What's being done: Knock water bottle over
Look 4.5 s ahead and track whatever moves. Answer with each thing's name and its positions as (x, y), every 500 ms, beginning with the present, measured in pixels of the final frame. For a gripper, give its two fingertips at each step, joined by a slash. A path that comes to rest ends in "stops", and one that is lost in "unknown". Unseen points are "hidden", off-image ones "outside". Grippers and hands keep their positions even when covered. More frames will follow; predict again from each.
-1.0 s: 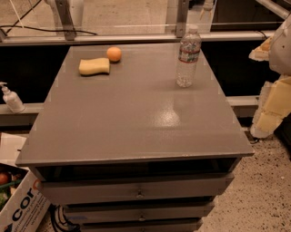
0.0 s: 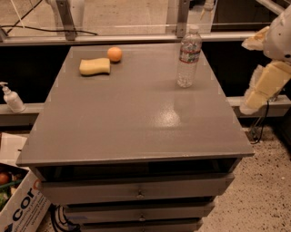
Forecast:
clear plastic water bottle: (188, 58) (188, 58) (188, 58) (188, 58) (188, 58) (188, 58) (188, 58) (188, 58) (188, 58) (164, 73)
robot gripper: (246, 110)/(244, 44) (234, 93)/(236, 37) (223, 78)/(228, 31) (221, 80)/(228, 34) (214, 84)/(224, 42) (205, 80)/(217, 45) (196, 69)/(210, 37) (189, 63)/(203, 33) (183, 65)/(197, 36) (189, 73)/(196, 41)

